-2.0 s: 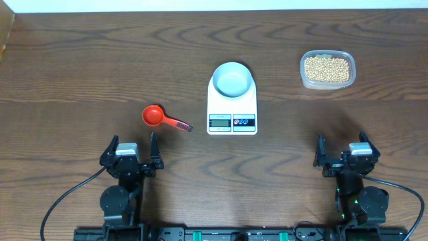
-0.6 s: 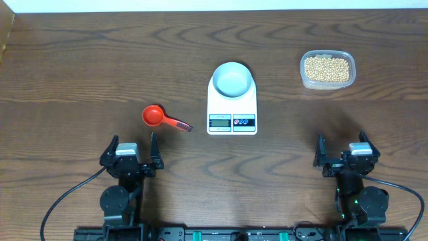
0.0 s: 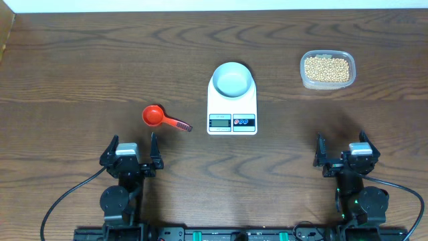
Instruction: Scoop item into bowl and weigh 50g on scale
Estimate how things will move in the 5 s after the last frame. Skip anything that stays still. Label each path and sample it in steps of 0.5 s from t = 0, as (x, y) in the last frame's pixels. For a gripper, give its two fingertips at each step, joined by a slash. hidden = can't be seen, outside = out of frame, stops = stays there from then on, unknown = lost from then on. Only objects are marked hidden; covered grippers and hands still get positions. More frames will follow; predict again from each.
robot's left gripper: (119, 136)/(154, 136) (119, 136)/(154, 136) (119, 136)/(154, 136) (119, 136)/(154, 136) (119, 136)/(154, 136) (118, 135)/(152, 133) (118, 134)/(152, 132) (115, 127)/(150, 124) (119, 118)/(152, 114) (120, 115)/(153, 109) (119, 105)/(152, 99)

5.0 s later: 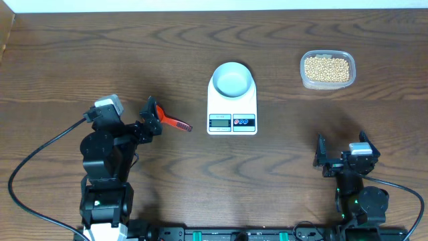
robot's left gripper: (119, 105)/(152, 99) (119, 104)/(151, 97) (115, 109)/(146, 97) (111, 124)/(137, 105) (115, 130)/(141, 110) (116, 131)/(142, 111) (122, 134)/(144, 112) (131, 132)/(149, 113) (137, 133)/(148, 118) (142, 129)/(151, 115) (143, 129)/(150, 119)

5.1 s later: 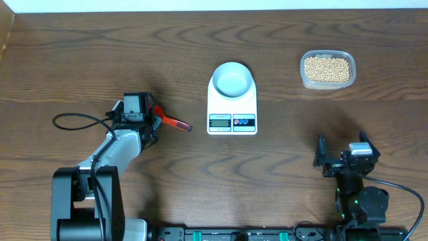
red measuring scoop: (164, 118) (163, 119) (163, 118) (162, 113) (159, 105) (158, 102) (157, 99) (158, 96) (170, 91) (180, 86) (188, 84)
robot's left gripper: (144, 128)/(150, 119) (147, 124)/(147, 123) (147, 124)/(147, 123) (144, 116)/(144, 115) (141, 109)/(141, 108) (141, 109)/(141, 108) (141, 109)/(141, 108) (136, 101)/(137, 100) (143, 97)/(143, 96) (165, 89)/(165, 88) (174, 86)/(175, 85)
robot's right gripper: (320, 135)/(358, 133) (320, 135)/(358, 133) (320, 135)/(358, 133) (320, 135)/(358, 133) (320, 135)/(358, 133) (320, 135)/(358, 133) (320, 135)/(358, 133) (313, 136)/(351, 131) (307, 137)/(342, 128) (300, 139)/(330, 128) (283, 148)/(306, 128)

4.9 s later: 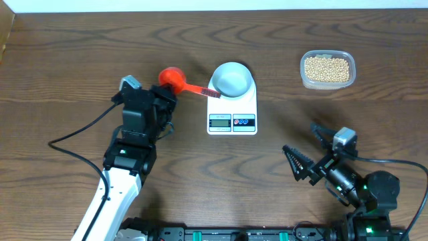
red measuring scoop: (185, 83) (199, 86) (212, 89) (225, 92) (238, 95) (241, 97) (243, 98) (243, 97) (244, 97) (251, 91) (275, 82)
robot's left gripper: (170, 86)/(170, 85) (184, 86)/(184, 85) (197, 86)/(197, 85) (210, 88)/(210, 87) (223, 93)/(224, 92) (227, 95)/(228, 94) (229, 96)/(230, 95) (230, 94)/(230, 94) (230, 95)/(231, 94) (228, 98)/(233, 94) (215, 105)/(227, 98)
robot's right gripper: (285, 147)/(309, 127) (289, 136)/(316, 115) (279, 125)/(292, 103) (266, 127)/(272, 111) (264, 115)/(270, 106) (259, 111)/(263, 106) (259, 110)/(262, 106) (259, 110)/(262, 106) (260, 109)/(260, 109) (265, 104)/(265, 104) (286, 93)/(286, 93)

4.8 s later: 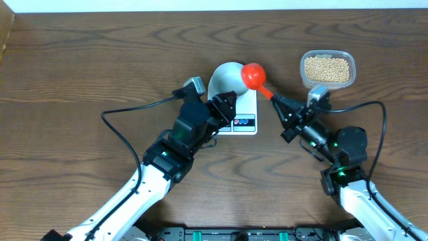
red measuring scoop: (261, 84) (296, 78) (291, 82) stops
robot's left gripper: (223, 100)/(234, 94) (203, 110)/(222, 100) (190, 115)/(213, 103) (194, 114)/(200, 112) (200, 108)/(201, 108) (215, 102)/(216, 103) (231, 116)/(232, 116) (235, 120)/(236, 120) (238, 119)/(239, 120) (240, 122)/(241, 123) (239, 119)/(240, 119)
robot's right gripper: (275, 97)/(275, 97) (306, 91)/(306, 91) (300, 97)/(300, 97) stops

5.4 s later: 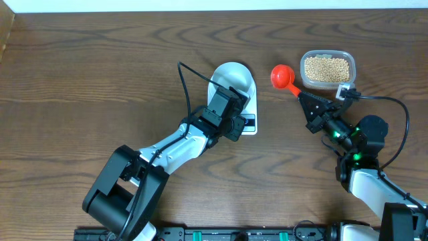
red measuring scoop: (290, 84) (290, 84) (290, 84) (291, 83) (294, 82) (302, 78) stops
robot's left gripper: (239, 119)/(239, 120) (240, 120)/(240, 120) (239, 120)/(240, 121) (239, 119)/(240, 119) (238, 113)/(239, 114) (237, 115)/(238, 116) (216, 133)/(219, 135) (178, 118)/(208, 129) (182, 118)/(209, 134) (185, 117)/(207, 141) (186, 113)/(207, 137)
robot's right gripper: (300, 95)/(300, 95) (300, 95)/(300, 95) (300, 95)/(300, 95) (300, 95)/(300, 95) (303, 93)/(303, 93) (311, 89)/(311, 89) stops

